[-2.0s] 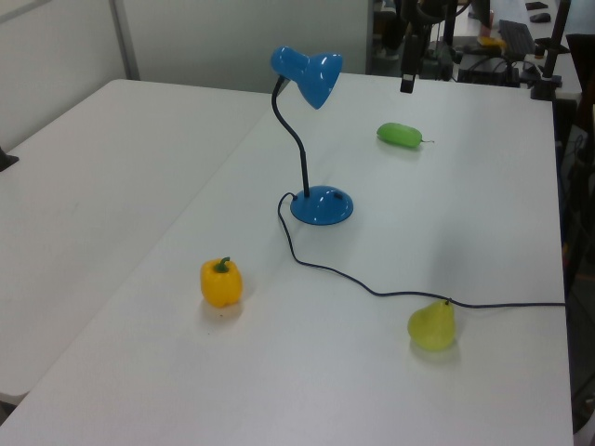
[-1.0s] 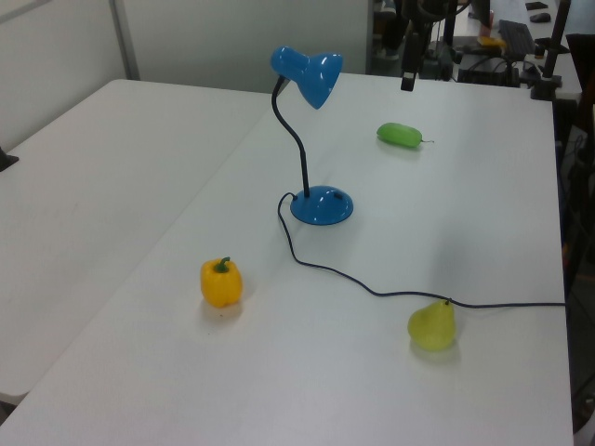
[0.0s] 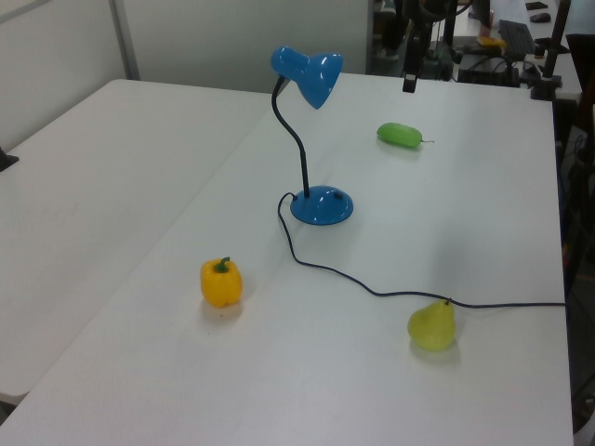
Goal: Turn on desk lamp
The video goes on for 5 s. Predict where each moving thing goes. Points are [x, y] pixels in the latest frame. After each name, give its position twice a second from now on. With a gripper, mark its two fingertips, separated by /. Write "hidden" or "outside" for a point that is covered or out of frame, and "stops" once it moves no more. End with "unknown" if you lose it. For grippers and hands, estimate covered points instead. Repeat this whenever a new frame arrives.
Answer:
gripper: [414, 78]/[408, 91] [411, 88]/[410, 90] [410, 89]/[410, 89] [411, 90]/[411, 90] [413, 120]/[413, 120] [402, 149]/[402, 149] [378, 165]/[378, 166] [357, 175]/[357, 175] [343, 182]/[343, 183] [339, 191]/[339, 191] [339, 194]/[339, 194]

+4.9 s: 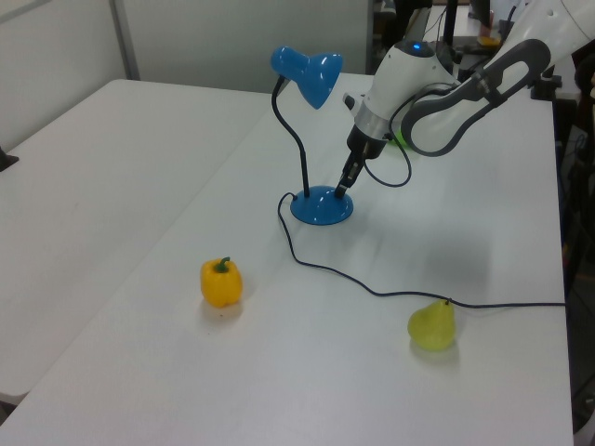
gripper: [339, 194]/[339, 194] [336, 193]/[336, 193] [334, 193]/[333, 193] [333, 193]/[333, 193] [333, 193]/[333, 193] [333, 193]/[333, 194] [333, 193]/[333, 193] [343, 189]/[343, 189] [376, 190]/[376, 191] [415, 153]/[412, 170] [434, 112]/[426, 131]

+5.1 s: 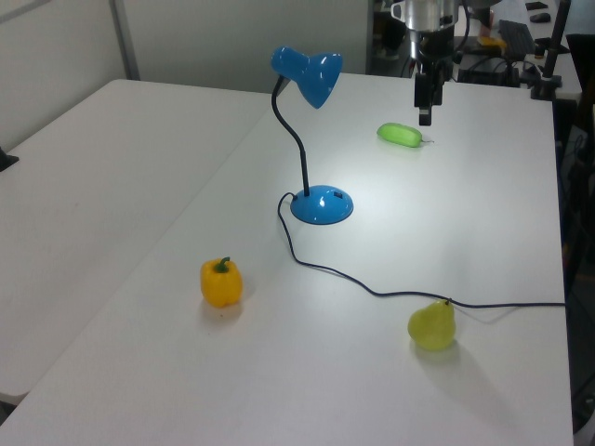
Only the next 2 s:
gripper: [435, 107]/[425, 126] [441, 85]/[427, 100] [431, 77]/[420, 92] [420, 72]/[416, 87] [420, 72]/[416, 87]

